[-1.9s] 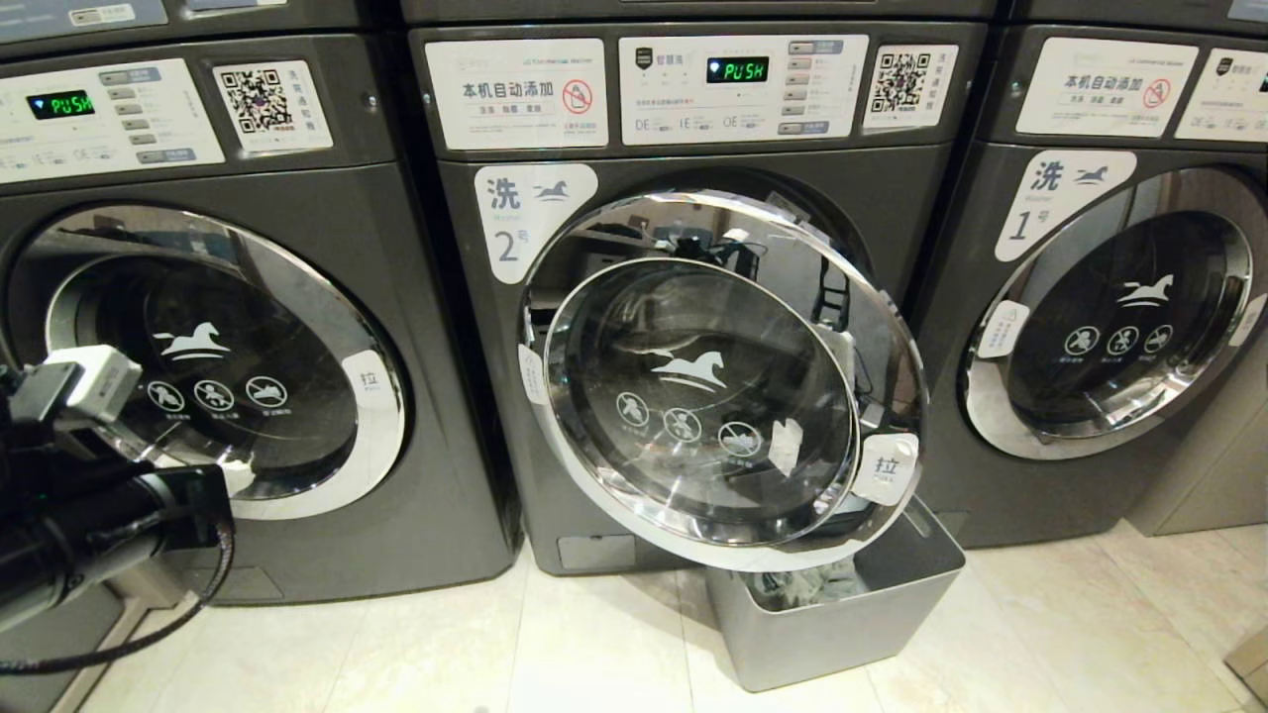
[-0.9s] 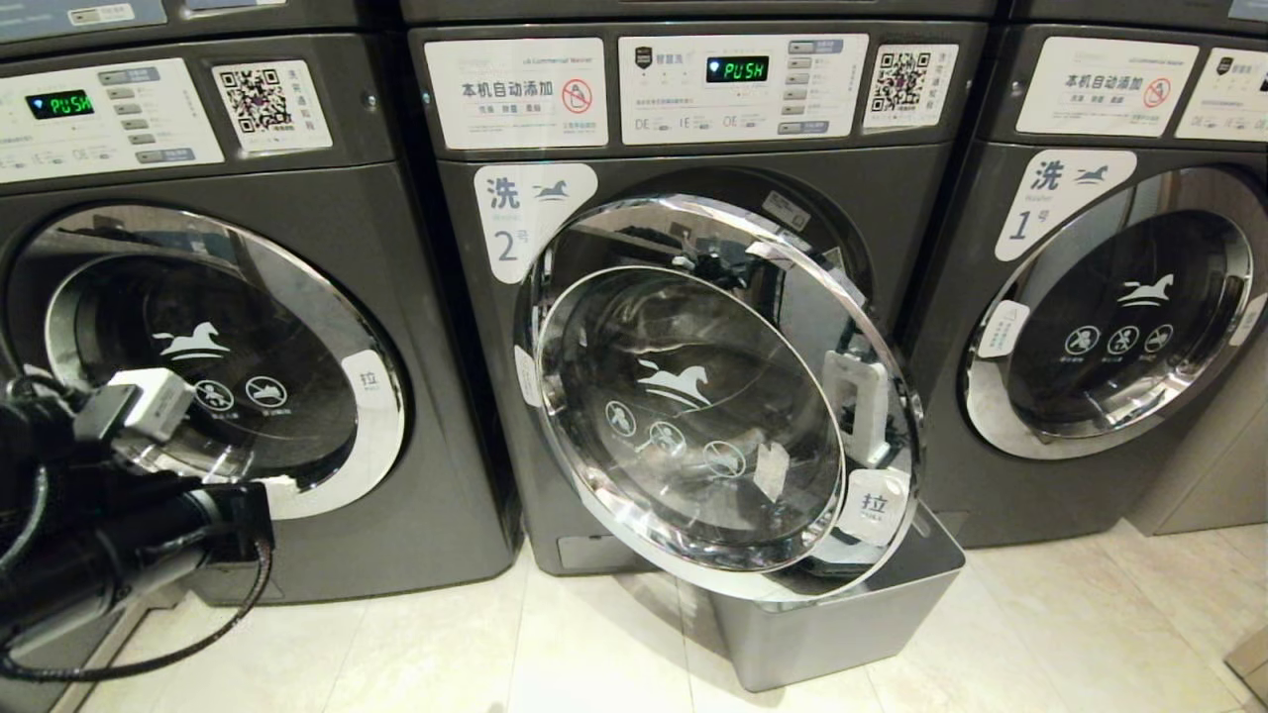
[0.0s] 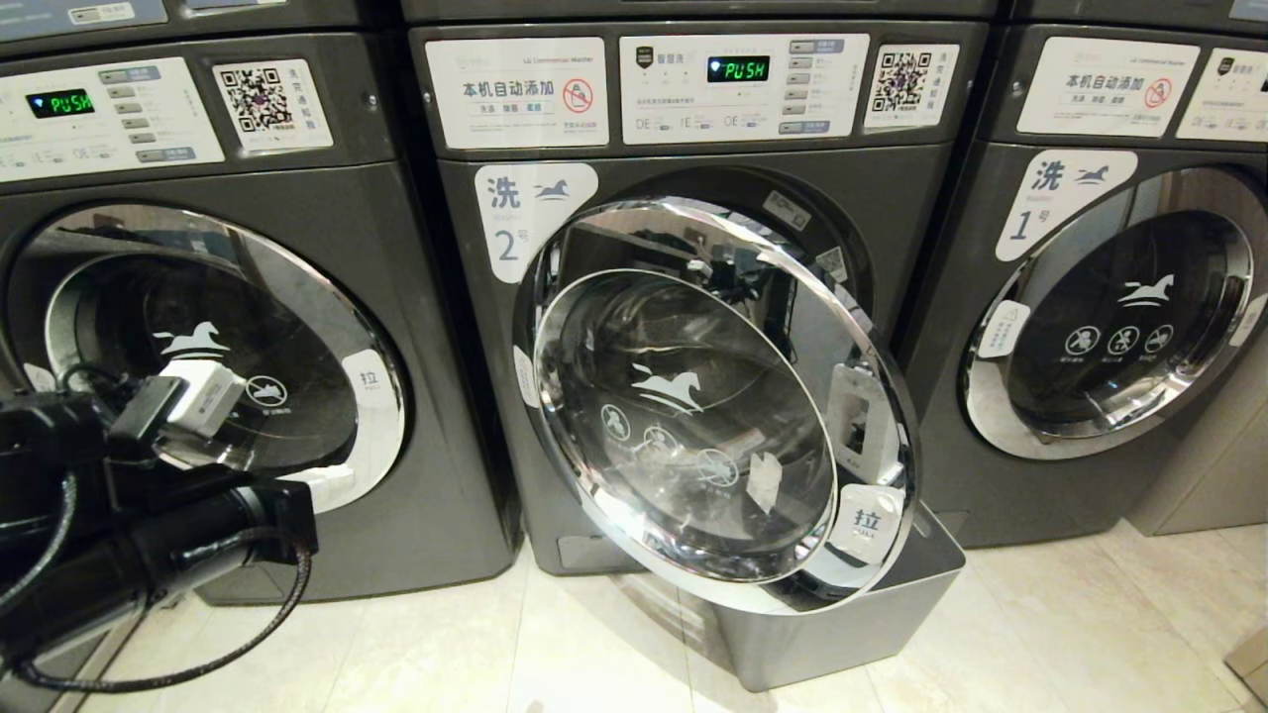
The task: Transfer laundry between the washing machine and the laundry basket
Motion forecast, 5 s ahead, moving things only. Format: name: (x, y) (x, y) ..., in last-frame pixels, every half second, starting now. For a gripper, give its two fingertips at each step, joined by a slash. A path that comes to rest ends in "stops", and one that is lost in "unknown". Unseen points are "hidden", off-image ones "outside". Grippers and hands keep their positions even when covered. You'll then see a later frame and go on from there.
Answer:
round chrome-rimmed washer door: (715, 404) (715, 404) (715, 404) (716, 399) (719, 383) (719, 359) (714, 343) (707, 332) stops
robot's left gripper: (357, 465)/(360, 466) (363, 461)/(367, 461) (376, 433)/(379, 433) (379, 420)/(382, 420) (378, 412)/(381, 413) (376, 412)/(379, 413) (370, 427)/(373, 427) (364, 436)/(367, 437) (358, 457)/(361, 458) (345, 486)/(348, 487) (345, 500)/(349, 500)
robot's right gripper: outside (965, 415)/(965, 414) (882, 418)/(883, 418) (853, 403)/(855, 403) (844, 385)/(846, 385) (855, 353)/(858, 352) (877, 314)/(880, 314) (876, 306)/(879, 306) (863, 332)/(866, 332) (865, 350)/(868, 350) (869, 342)/(871, 343)

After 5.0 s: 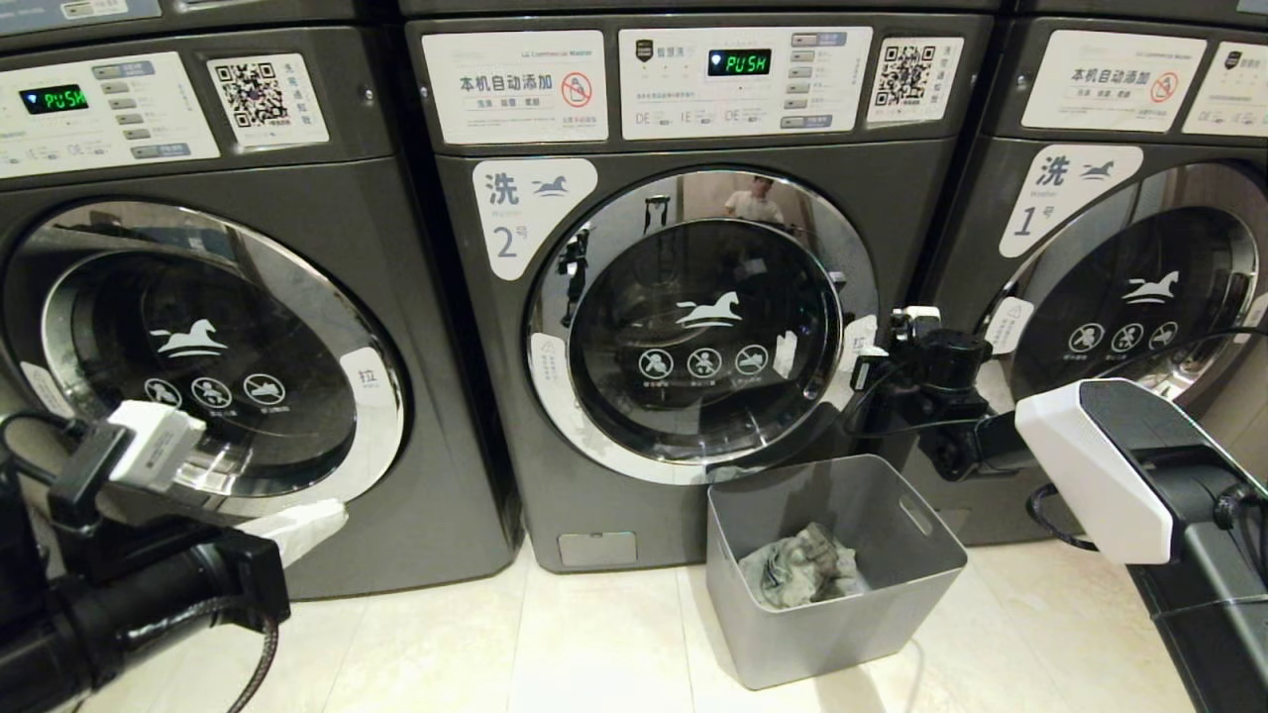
robot's left gripper: (345, 500)/(349, 500) (330, 520)/(333, 521) (321, 521)/(324, 522) (315, 533)/(319, 534) (312, 533)/(316, 534) (313, 537)/(316, 538) (313, 539)/(316, 539) (313, 547)/(316, 548) (308, 553)/(312, 554) stops

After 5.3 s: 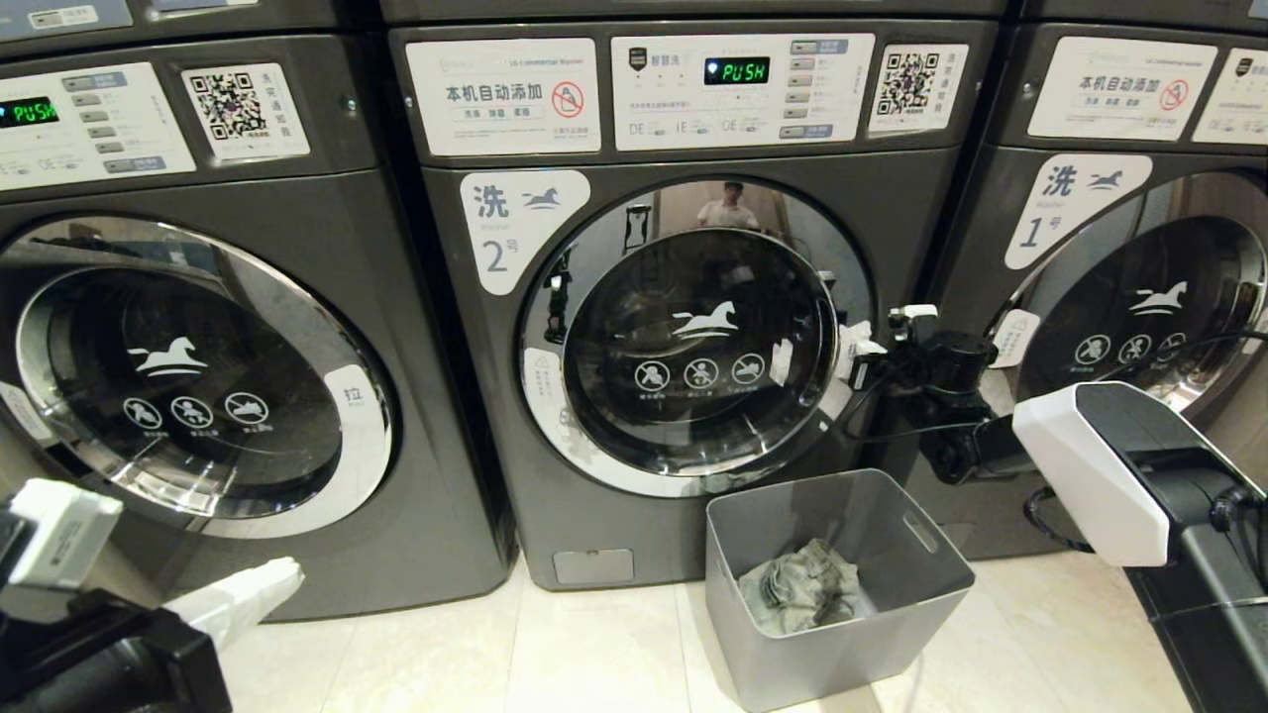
robot's left gripper: (302, 556)/(305, 557) (300, 561)/(303, 562) (300, 571)/(303, 572) (301, 581)/(304, 582) (292, 582)/(296, 583) (279, 617)/(282, 619) (197, 666)/(201, 667) outside outside outside outside
robot's right gripper: (846, 340)/(848, 340) (846, 347)/(848, 347) (846, 353)/(848, 353) (845, 358)/(847, 358) (863, 358)/(866, 358) (969, 384)/(972, 384) (1187, 531)/(1192, 531) (1218, 699)/(1223, 698) outside outside outside

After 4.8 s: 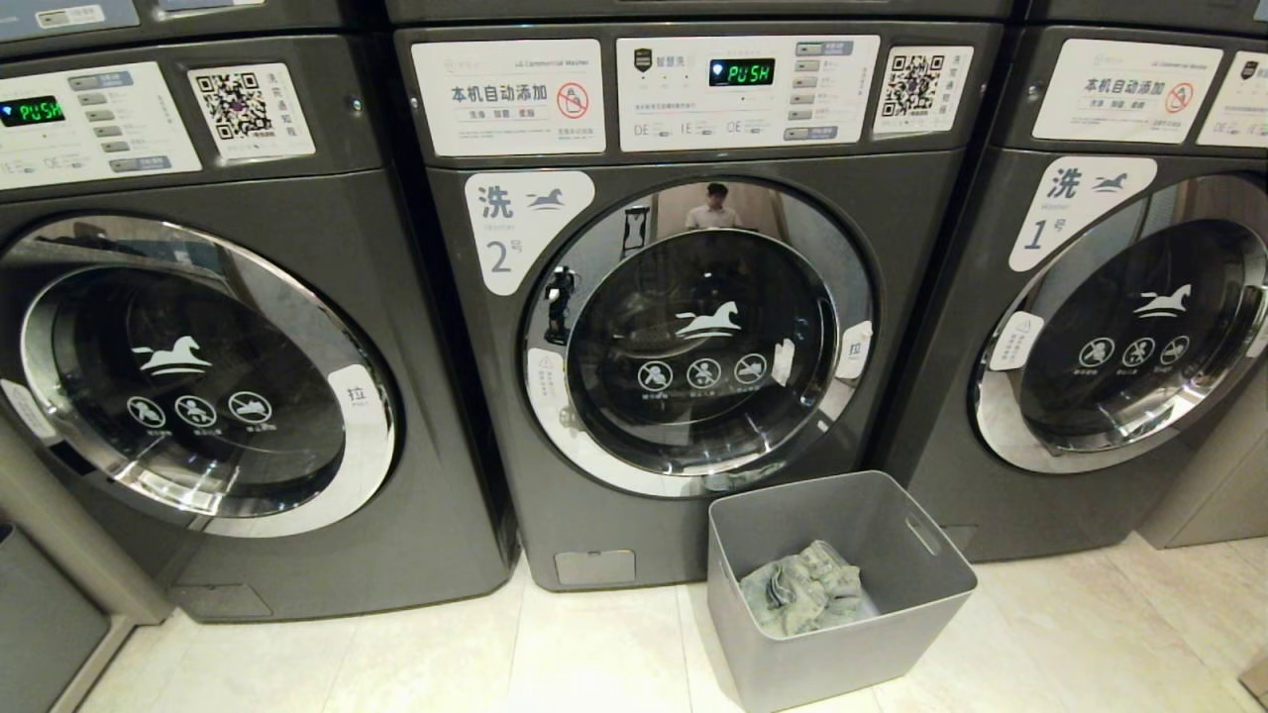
round chrome-rimmed washer door: (699, 337) (699, 337) (699, 337) (699, 337) (699, 337) (699, 337) (699, 337) (699, 337) (699, 337) (666, 339) (603, 339)

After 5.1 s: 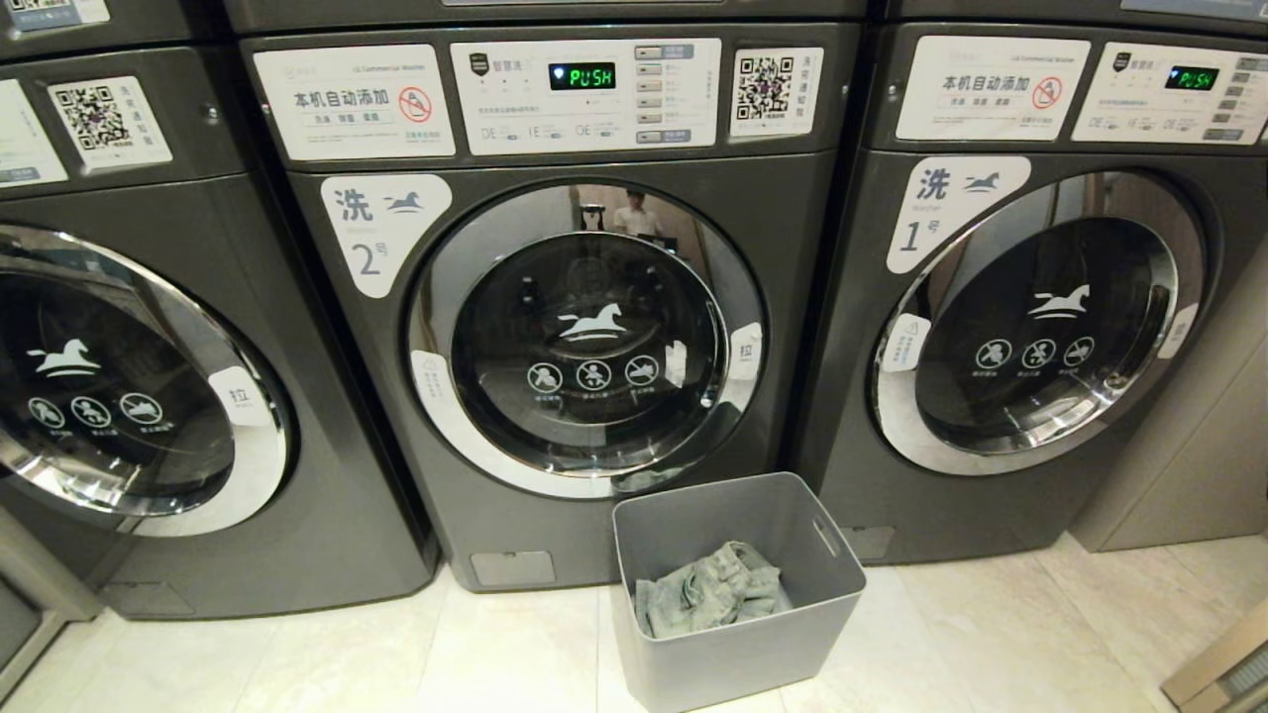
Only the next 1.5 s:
round chrome-rimmed washer door: (586, 339) (534, 340) (482, 341) (475, 341)

